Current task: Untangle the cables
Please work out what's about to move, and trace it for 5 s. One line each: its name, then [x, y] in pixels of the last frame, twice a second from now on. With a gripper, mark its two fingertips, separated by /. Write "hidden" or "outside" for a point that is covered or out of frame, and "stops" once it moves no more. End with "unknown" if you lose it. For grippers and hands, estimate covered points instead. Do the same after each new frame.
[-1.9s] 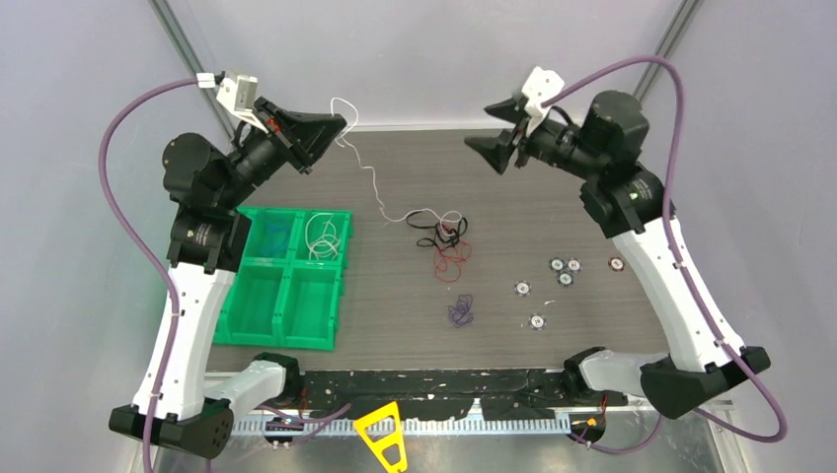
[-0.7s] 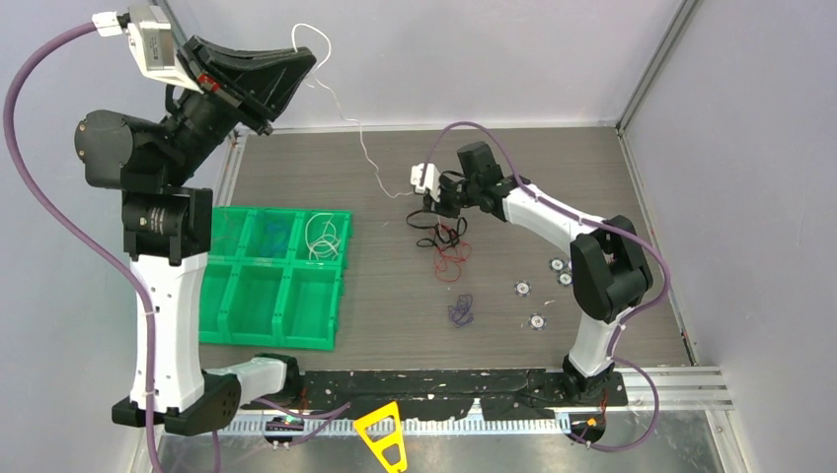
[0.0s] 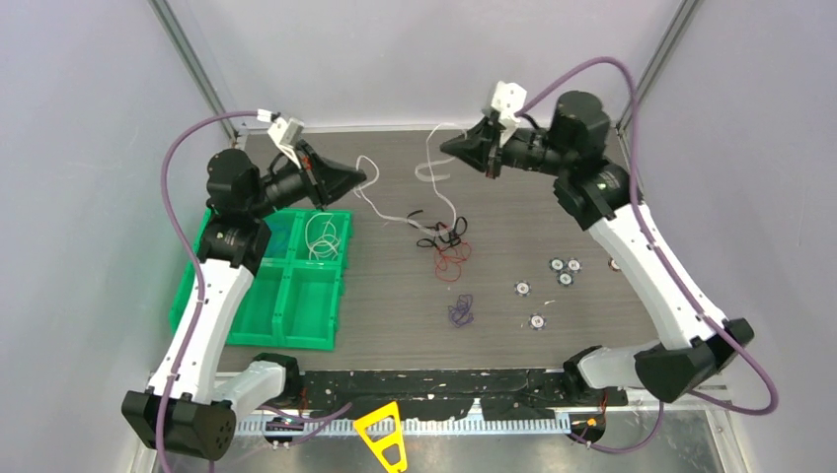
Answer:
white cable: [417, 193] [413, 237] [409, 257] [406, 276] [405, 274] [408, 243] [391, 238] [359, 223] [330, 210] [313, 200] [310, 200]
robot's left gripper: [366, 173]/[366, 174] [396, 209]/[396, 210] [402, 219]/[404, 227] [403, 236]/[408, 271] [411, 259]/[417, 280] [399, 234]/[399, 235] [383, 171]/[384, 171] [325, 154]/[326, 155] [301, 140]/[302, 141] [287, 130]/[287, 130] [282, 121]/[282, 122]
robot's right gripper: [441, 147]/[441, 145] [419, 231]/[419, 229] [417, 237]/[417, 236] [416, 237]/[416, 236] [417, 230]/[417, 229] [447, 205]/[448, 204] [417, 282]/[417, 272] [429, 273]/[437, 238] [440, 266]/[451, 231] stops

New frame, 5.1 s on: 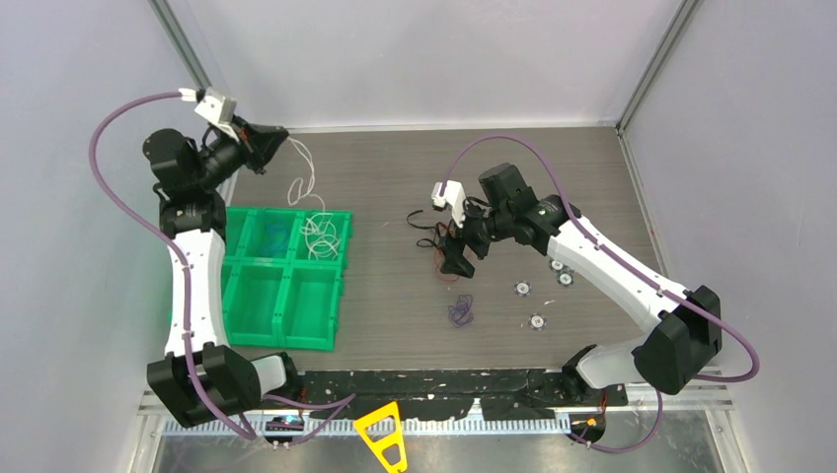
white cable: [310, 201] [317, 227] [321, 240] stops
black cable: [438, 231] [438, 231] [438, 231] [438, 231] [438, 231] [438, 231] [438, 231] [435, 215] [433, 204] [432, 236] [416, 216]
red cable: [450, 257] [450, 257] [450, 257] [450, 257] [450, 257] [450, 257] [450, 257] [454, 232] [458, 214] [457, 259] [452, 267]
robot's left gripper: [285, 130]/[286, 130] [310, 205]/[311, 205] [308, 221]/[309, 221] [318, 236]/[318, 236] [308, 218]/[323, 229] [312, 179]/[343, 203] [344, 188]/[371, 211] [343, 186]/[372, 210] [365, 171]/[384, 209] [419, 187]/[421, 222] [434, 205]/[434, 206]
robot's right gripper: [442, 270]/[452, 237] [442, 271]/[453, 237] [443, 273]/[454, 240] [446, 271]/[458, 238] [450, 269]/[462, 237] [448, 254]/[465, 226] [448, 224]/[467, 216] [446, 215]/[447, 215] [442, 183]/[443, 181] [440, 221]/[440, 219] [439, 222]/[438, 214]

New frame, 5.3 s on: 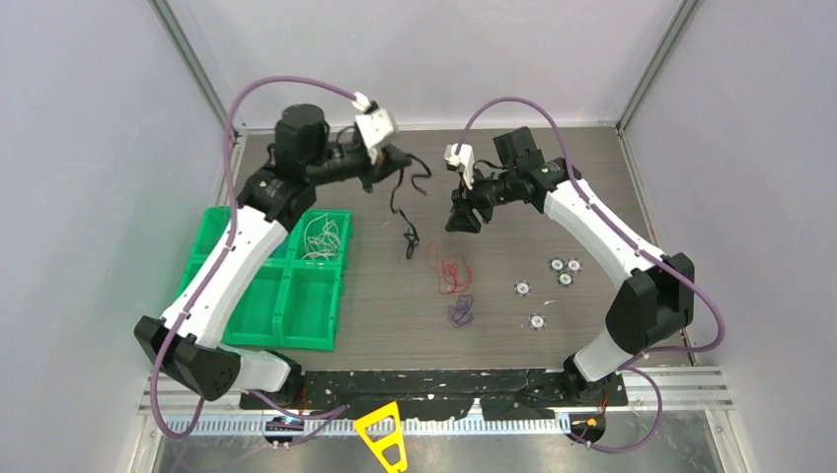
black cable: [408, 203] [344, 167] [222, 195] [194, 264] [198, 260] [200, 272] [209, 282] hidden hidden [207, 297] [207, 297]
robot's left gripper: [413, 160]/[414, 161] [317, 78]/[318, 79] [163, 136]/[164, 136] [130, 186]/[131, 186] [153, 201]/[154, 201] [179, 256]/[180, 256] [192, 284]/[193, 284] [184, 278]/[206, 286] [254, 218]/[284, 243] [356, 235]/[373, 259] [359, 229]/[377, 255]
robot's right gripper: [446, 229]/[450, 213] [447, 245]/[461, 223] [450, 238]/[468, 212] [454, 243]/[471, 217] [457, 247]/[475, 222] [460, 249]/[478, 223] [460, 250]/[478, 224] [460, 251]/[477, 226] [466, 277]/[486, 257] [456, 265]/[469, 256] [446, 240]/[447, 240]

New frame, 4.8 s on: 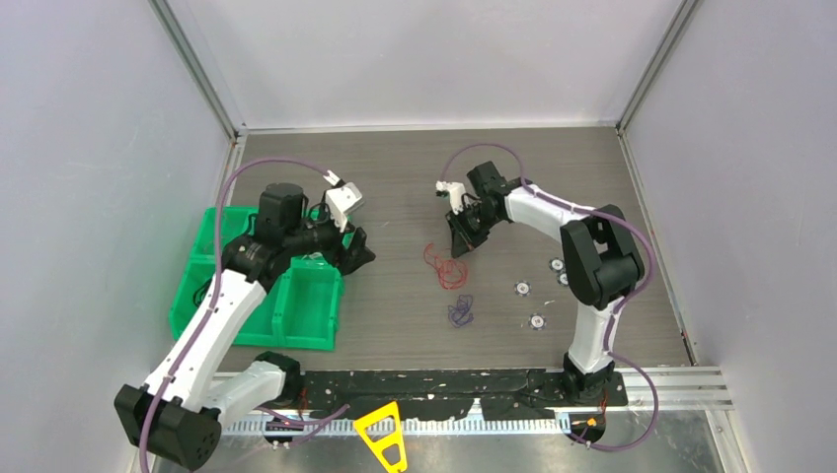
red cable: [447, 268] [434, 251] [416, 265] [359, 222] [264, 224] [254, 267] [243, 265] [259, 292] [259, 300] stops
robot's left gripper: [357, 230]/[375, 255] [367, 226]/[386, 260] [405, 238]/[413, 256] [323, 197]/[324, 198] [215, 191]/[216, 192] [216, 230]/[218, 231] [203, 230]/[204, 230] [226, 281]/[228, 281] [246, 307]/[250, 309] [240, 249]/[275, 274] [391, 254]/[390, 295]
robot's right gripper: [453, 255]/[453, 255] [435, 222]/[436, 221] [418, 226]/[418, 225] [443, 211]/[458, 186] [468, 229]/[490, 205] [480, 248]/[502, 222] [486, 263]/[506, 236] [488, 265]/[507, 239] [487, 265]/[507, 240] [486, 264]/[508, 240] [511, 231]/[539, 221]

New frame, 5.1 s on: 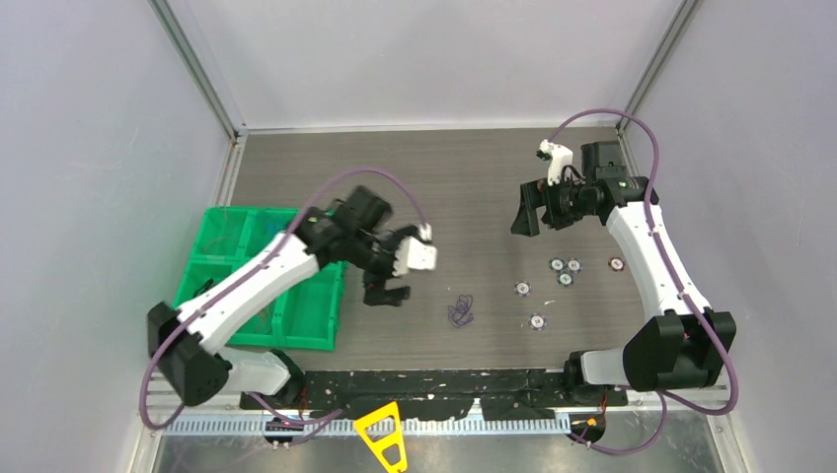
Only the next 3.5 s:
purple cable: [460, 311] hidden hidden hidden hidden [312, 306] stops
robot's left gripper: [407, 265]/[401, 304] [454, 322]/[441, 339] [453, 322]/[452, 324] [378, 177]/[378, 178] [310, 283]/[310, 283] [309, 299]/[310, 301] [295, 234]/[317, 265] [292, 183]/[330, 186]
robot's right gripper: [513, 229]/[541, 220] [515, 226]/[543, 218] [514, 226]/[541, 220] [514, 226]/[540, 220] [513, 226]/[539, 221] [513, 230]/[538, 224] [512, 229]/[538, 223] [529, 221]/[560, 214]

